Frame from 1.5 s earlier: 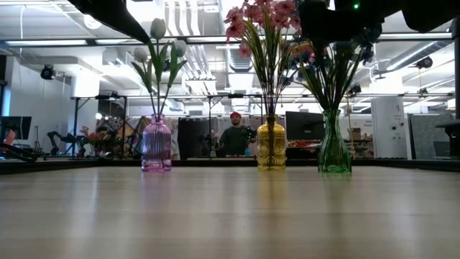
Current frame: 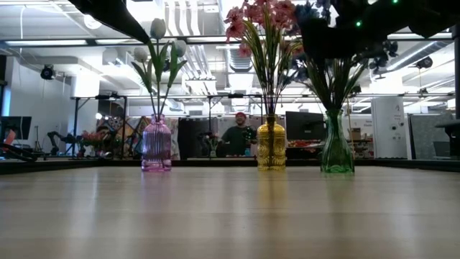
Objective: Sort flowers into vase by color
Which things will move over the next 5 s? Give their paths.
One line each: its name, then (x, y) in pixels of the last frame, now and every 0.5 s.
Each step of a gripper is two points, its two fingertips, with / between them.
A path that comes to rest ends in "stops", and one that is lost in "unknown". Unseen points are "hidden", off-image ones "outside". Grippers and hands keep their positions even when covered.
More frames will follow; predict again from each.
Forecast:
robot's left gripper: (147, 41)/(146, 40) (147, 41)/(146, 40) (147, 41)/(146, 40) (147, 41)/(147, 39) (147, 41)/(147, 39) (145, 42)/(145, 41) (145, 43)/(145, 41) (145, 47)/(146, 45) (139, 49)/(137, 45) (135, 46)/(132, 42) (133, 48)/(131, 43)
robot's right gripper: (313, 57)/(313, 57) (315, 61)/(315, 61) (312, 60)/(317, 60) (307, 35)/(322, 36) (312, 25)/(318, 25) (316, 38)/(316, 38) (320, 50)/(321, 50) (318, 55)/(322, 55) (308, 35)/(322, 36) (310, 50)/(328, 51) (310, 50)/(326, 53)

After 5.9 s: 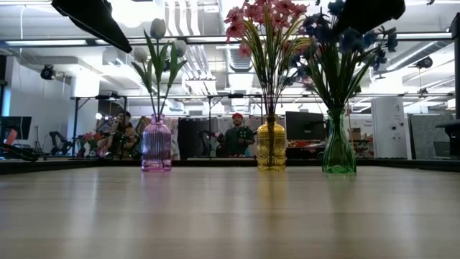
robot's left gripper: (129, 50)/(126, 45) (129, 50)/(126, 45) (97, 38)/(78, 17) outside outside (45, 16)/(43, 15) (62, 8)/(62, 8) (80, 23)/(80, 23) (89, 32)/(89, 32) (87, 36)/(87, 36) (102, 50)/(102, 50)
robot's right gripper: (337, 31)/(347, 40) (358, 29)/(364, 41) outside/(382, 8) outside outside outside outside outside outside (386, 14)/(380, 20) (373, 37)/(371, 42)

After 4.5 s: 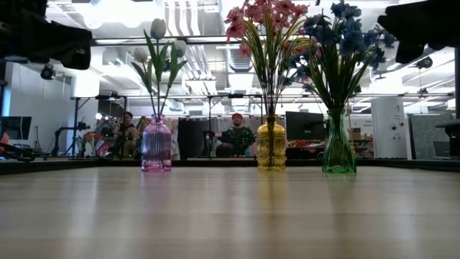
robot's left gripper: (87, 36)/(87, 36) (103, 52)/(103, 52) (110, 69)/(110, 69) (111, 76)/(111, 76) (111, 83)/(111, 83) (111, 88)/(111, 88) (111, 91)/(111, 91) (111, 94)/(111, 94) (111, 96)/(111, 96) stops
robot's right gripper: (384, 16)/(379, 22) (373, 37)/(371, 42) stops

